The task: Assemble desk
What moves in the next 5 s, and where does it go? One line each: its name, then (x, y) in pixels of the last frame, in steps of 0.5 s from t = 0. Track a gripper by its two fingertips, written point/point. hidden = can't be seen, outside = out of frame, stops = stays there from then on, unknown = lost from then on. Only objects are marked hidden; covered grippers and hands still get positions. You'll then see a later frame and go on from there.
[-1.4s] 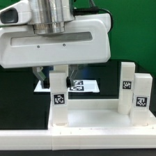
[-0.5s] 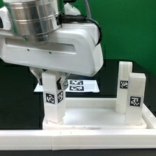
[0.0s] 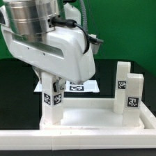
white desk leg: (52, 99) (52, 99) (52, 99) (50, 99) (45, 99) (40, 99) (37, 99) stops
white desk top with three legs: (94, 109) (94, 109) (93, 109) (91, 109) (87, 109) (82, 109) (79, 109) (81, 109) stops
gripper: (49, 86)/(58, 90) (47, 86)/(57, 90) (47, 86)/(57, 90) (41, 85)/(50, 90) (33, 87)/(42, 92) (22, 89)/(52, 91) (19, 87)/(53, 81) (27, 87)/(43, 84) (29, 86)/(44, 85) (33, 84)/(46, 86) (42, 85)/(49, 88)

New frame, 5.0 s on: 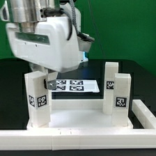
white desk leg: (38, 99) (39, 100) (40, 100) (42, 100) (44, 100) (47, 100) (49, 100) (51, 100) (51, 100) (51, 100) (57, 100)
white desk top with three legs: (81, 109) (82, 110) (83, 110) (85, 110) (88, 110) (90, 109) (91, 109) (92, 109) (92, 109) (92, 109) (99, 109)
gripper: (42, 85)/(49, 88) (56, 87)/(53, 91) (45, 83)/(52, 88) (36, 84)/(58, 87) (34, 86)/(56, 88) (45, 85)/(51, 88) (56, 86)/(51, 90) (53, 83)/(57, 90) (46, 86)/(63, 90) (39, 89)/(69, 91) (48, 90)/(60, 91)

